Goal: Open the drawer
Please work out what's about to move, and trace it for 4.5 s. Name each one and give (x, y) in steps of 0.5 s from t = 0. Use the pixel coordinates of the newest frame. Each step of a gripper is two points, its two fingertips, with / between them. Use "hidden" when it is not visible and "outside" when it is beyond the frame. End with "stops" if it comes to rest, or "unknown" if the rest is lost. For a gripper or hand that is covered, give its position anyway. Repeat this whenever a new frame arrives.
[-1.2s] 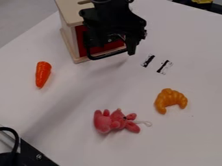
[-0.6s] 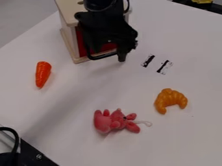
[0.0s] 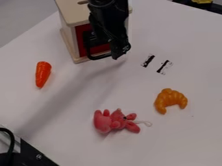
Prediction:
red wooden drawer: (96, 30) (96, 30) (96, 30) (96, 30) (97, 31) (98, 33) (102, 39) (106, 45) (109, 49) (111, 52)
black robot gripper: (103, 42)/(115, 59) (110, 42)/(117, 59) (112, 47)/(117, 65) (114, 51)/(117, 66) (115, 54)/(117, 65) (117, 59)/(118, 65) (122, 67)/(123, 73) (127, 75)/(129, 81) (134, 76)/(136, 87) (142, 70)/(145, 89)

